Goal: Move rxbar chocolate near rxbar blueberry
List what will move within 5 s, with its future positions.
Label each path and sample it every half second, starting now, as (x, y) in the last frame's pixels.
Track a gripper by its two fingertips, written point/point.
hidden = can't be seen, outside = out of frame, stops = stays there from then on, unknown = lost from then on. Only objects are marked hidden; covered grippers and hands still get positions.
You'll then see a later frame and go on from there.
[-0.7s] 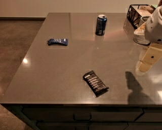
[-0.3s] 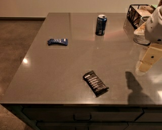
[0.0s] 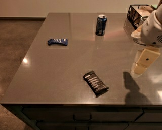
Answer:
black chocolate rxbar: (96, 83) (96, 83) (96, 83) (96, 83) (96, 83) (95, 83) (96, 82) (96, 81) (89, 73) (79, 61) (68, 52)
robot gripper: (135, 76)/(132, 35) (121, 84)/(123, 44) (108, 91)/(114, 53) (97, 98)/(106, 62) (91, 102)/(100, 68) (91, 94)/(98, 76) (92, 90)/(97, 79) (93, 88)/(97, 78) (86, 78)/(91, 69) (76, 64)/(81, 57) (66, 53)/(69, 47)

